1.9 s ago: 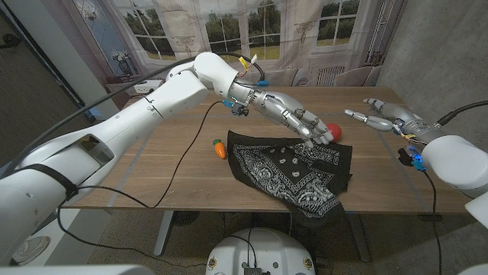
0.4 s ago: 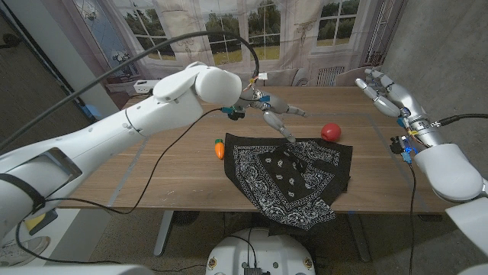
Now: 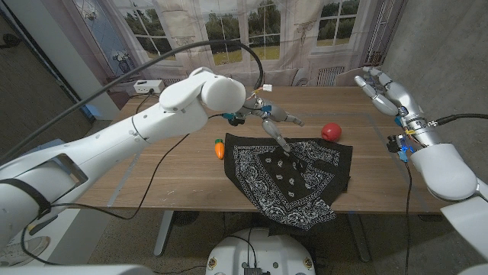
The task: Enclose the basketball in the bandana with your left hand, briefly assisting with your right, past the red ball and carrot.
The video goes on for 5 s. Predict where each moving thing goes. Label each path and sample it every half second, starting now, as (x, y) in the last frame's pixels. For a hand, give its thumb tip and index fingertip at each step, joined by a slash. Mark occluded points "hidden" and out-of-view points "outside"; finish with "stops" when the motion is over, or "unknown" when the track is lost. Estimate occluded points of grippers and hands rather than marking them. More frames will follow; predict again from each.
black paisley bandana: (290, 176) (290, 176) (290, 176) (290, 176) (290, 176) (290, 176) (291, 177) (291, 177) (288, 173) (277, 162) (267, 152)
left robot hand: (289, 150)/(303, 125) (284, 163)/(300, 137) (281, 173)/(300, 146) (279, 179)/(298, 152) (278, 180)/(297, 154) (279, 179)/(296, 154) (280, 177)/(295, 153) (280, 174)/(292, 150) (274, 166)/(283, 142) (265, 149)/(273, 125) (256, 132)/(263, 108)
right robot hand: (355, 78)/(364, 69) (355, 78)/(361, 69) (355, 79)/(361, 70) (355, 81)/(359, 71) (354, 81)/(359, 72) (352, 81)/(358, 73) (350, 81)/(357, 73) (348, 79)/(355, 71) (347, 77)/(353, 70) (345, 74)/(352, 68) (343, 72)/(350, 65)

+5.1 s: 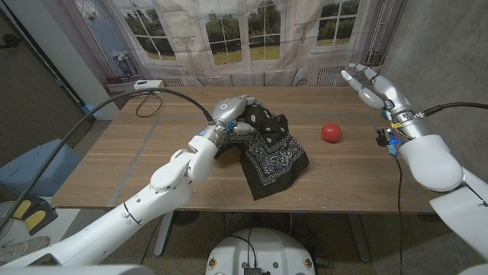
black paisley bandana: (265, 150) (251, 131) (238, 114) (224, 94) (216, 84) (223, 96) (234, 112) (241, 119) (246, 121) (248, 124) (251, 126)
left robot hand: (255, 129)/(262, 105) (240, 114)/(247, 88) (228, 96)/(237, 70) (221, 81)/(232, 51) (223, 72)/(238, 44) (232, 80)/(249, 59) (241, 92)/(257, 76) (248, 101)/(263, 85) (253, 108)/(264, 88) (254, 112)/(259, 92) (253, 114)/(254, 96)

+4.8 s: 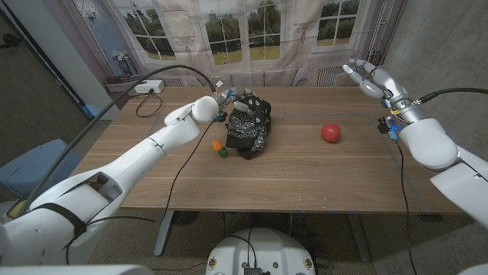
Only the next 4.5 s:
black paisley bandana: (249, 126) (252, 127) (253, 126) (254, 131) (254, 136) stops
left robot hand: (253, 114)/(256, 95) (252, 113)/(250, 97) (250, 112)/(247, 99) (246, 112)/(249, 105) (242, 108)/(250, 108) (240, 92)/(246, 92) (245, 78)/(240, 69) (236, 77)/(233, 65) (226, 75)/(225, 60) (219, 74)/(219, 57)
right robot hand: (343, 66)/(349, 60) (340, 65)/(347, 60) (339, 64)/(345, 58) (339, 63)/(345, 57) (339, 62)/(345, 57) (339, 62)/(344, 57) (337, 62)/(340, 58) (334, 65)/(336, 59) (331, 69)/(332, 60) (329, 72)/(329, 61)

